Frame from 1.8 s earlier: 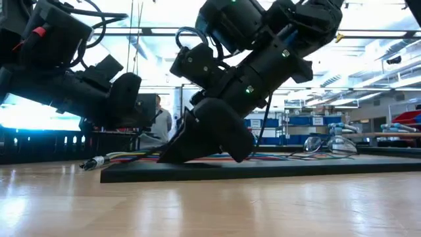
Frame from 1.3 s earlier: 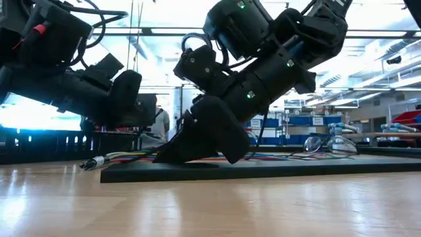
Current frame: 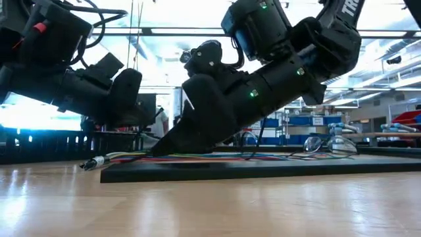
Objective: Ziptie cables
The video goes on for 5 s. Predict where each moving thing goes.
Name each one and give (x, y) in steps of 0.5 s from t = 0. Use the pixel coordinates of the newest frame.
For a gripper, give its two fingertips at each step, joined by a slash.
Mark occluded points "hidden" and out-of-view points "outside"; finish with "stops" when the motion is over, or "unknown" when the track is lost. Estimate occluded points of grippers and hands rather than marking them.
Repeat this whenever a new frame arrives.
black zip tie: (136, 140) (137, 139) (142, 137) (144, 140) (144, 140) (144, 139) (144, 139) (144, 138) stops
flat black board: (270, 165) (270, 165) (270, 165) (271, 164) (275, 163) (279, 163) stops
left gripper: (153, 121)/(151, 119) (154, 121)/(152, 119) (162, 120)/(160, 118) (164, 127)/(163, 124) (165, 121)/(164, 118) (166, 114)/(165, 112) (164, 119)/(163, 117) (163, 119)/(162, 117) (163, 120)/(162, 117) stops
right gripper: (149, 155)/(148, 152) (159, 160)/(158, 156) (162, 161)/(166, 149) (161, 157)/(162, 152) (164, 152)/(167, 145) (169, 143)/(172, 135) (169, 123)/(169, 120) (164, 119)/(164, 116) (164, 119)/(163, 116) (170, 128)/(168, 124) (171, 129)/(169, 126)

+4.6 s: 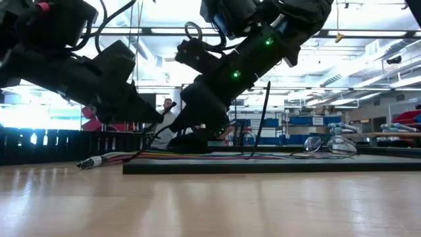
right gripper: (171, 130)/(169, 126) (170, 129)/(169, 125) (170, 128)/(169, 125) (165, 125)/(164, 121) (165, 125)/(163, 120) (165, 125)/(162, 120) (163, 124)/(160, 120) (160, 123)/(159, 119) (165, 127)/(164, 123) (180, 133)/(178, 130) (186, 132)/(185, 128)

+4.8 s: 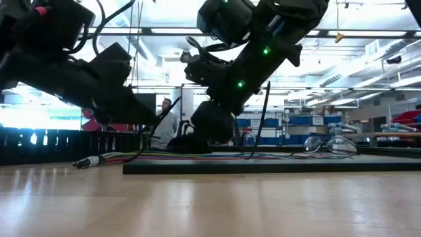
black zip tie: (147, 137) (135, 136) (123, 136) (113, 135) (112, 134) (103, 134) (101, 128) (98, 122) (95, 119) (92, 124) (94, 117)
bundle of multicolored cables: (214, 157) (215, 157) (216, 157) (217, 157) (217, 157) (217, 157) (217, 157) (217, 157) (215, 157) (207, 156) (219, 145)
black zip tie: (262, 121) (261, 121) (260, 122) (259, 122) (259, 122) (259, 122) (259, 122) (259, 121) (259, 121) (257, 121) (296, 148)
left gripper: (160, 122)/(160, 119) (154, 116)/(153, 113) (147, 110)/(146, 107) (140, 105)/(140, 102) (134, 106)/(134, 103) (128, 105)/(127, 103) (125, 100)/(124, 97) (122, 94)/(122, 91) (120, 89)/(120, 87) (121, 88)/(120, 85) (122, 84)/(121, 82)
right gripper: (193, 138)/(192, 134) (175, 123)/(175, 118) (157, 109)/(158, 103) (141, 101)/(142, 94) (134, 118)/(133, 111) (126, 112)/(125, 107) (125, 129)/(123, 123) (125, 146)/(120, 139) (124, 159)/(118, 153) (117, 159)/(114, 156) (151, 134)/(149, 131)

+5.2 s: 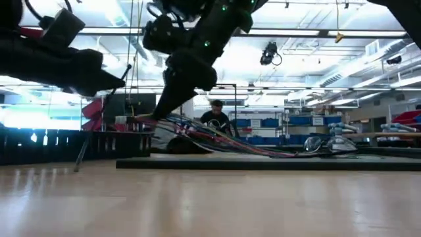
black zip tie: (97, 117) (128, 109) (142, 111) (160, 106) (157, 121) (155, 128) (153, 132) (147, 134) stops
bundle of multicolored cables: (222, 140) (224, 140) (228, 140) (226, 135) (226, 138) (227, 145) (224, 150) (224, 154) stops
black zip tie: (313, 154) (313, 153) (313, 153) (294, 153) (295, 154) (306, 154) (314, 153) stops
left gripper: (125, 85)/(124, 82) (152, 78)/(151, 76) (165, 82)/(164, 79) (176, 74)/(174, 72) (175, 87)/(174, 85) (173, 99)/(171, 96) (168, 107)/(167, 105) (162, 113)/(161, 111) stops
right gripper: (155, 120)/(152, 117) (156, 125)/(153, 122) (162, 122)/(160, 119) (156, 101)/(153, 98) (158, 112)/(155, 110) (162, 133)/(159, 130) (160, 143)/(157, 140) (153, 140)/(149, 135) (168, 134)/(161, 124) (174, 169)/(164, 149) (156, 164)/(148, 150)

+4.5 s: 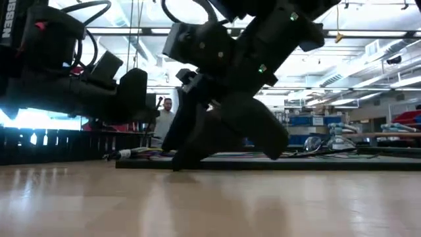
black zip tie: (145, 135) (145, 135) (144, 136) (144, 136) (156, 128) (167, 119) (175, 109) (180, 103) (182, 98) stops
bundle of multicolored cables: (224, 154) (224, 154) (224, 154) (224, 154) (226, 151) (228, 149) (228, 145) (230, 143) stops
left gripper: (160, 115)/(159, 112) (160, 115)/(158, 112) (159, 115)/(158, 112) (159, 115)/(158, 112) (166, 106)/(164, 104) (172, 98)/(170, 96) (176, 89)/(176, 86) (176, 88)/(176, 85) (183, 78)/(182, 76) stops
right gripper: (174, 169)/(164, 149) (156, 164)/(148, 150) (137, 160)/(132, 150) (118, 155)/(116, 150) (147, 125)/(145, 121) (172, 98)/(171, 94) (182, 82)/(180, 79) (191, 83)/(191, 80) (192, 76)/(191, 73) (193, 76)/(193, 73) (192, 72)/(192, 69)

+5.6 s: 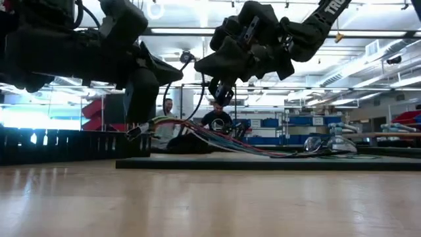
black zip tie: (184, 94) (185, 93) (186, 92) (187, 92) (187, 92) (187, 91) (187, 91) (188, 87) (192, 82) stops
left gripper: (183, 77)/(182, 74) (184, 75)/(183, 73) (184, 73)/(184, 71) (185, 72)/(184, 70) (185, 72)/(184, 70) (185, 72)/(185, 70) (187, 74)/(186, 72) (189, 71)/(189, 68) (193, 67)/(192, 64) stops
right gripper: (195, 68)/(195, 65) (197, 68)/(196, 65) (198, 69)/(197, 66) (199, 68)/(198, 65) (199, 68)/(198, 65) (199, 68)/(199, 65) (198, 65)/(197, 61) (198, 60)/(197, 57) (199, 51)/(199, 47) (198, 50)/(197, 47) (195, 49)/(193, 45)

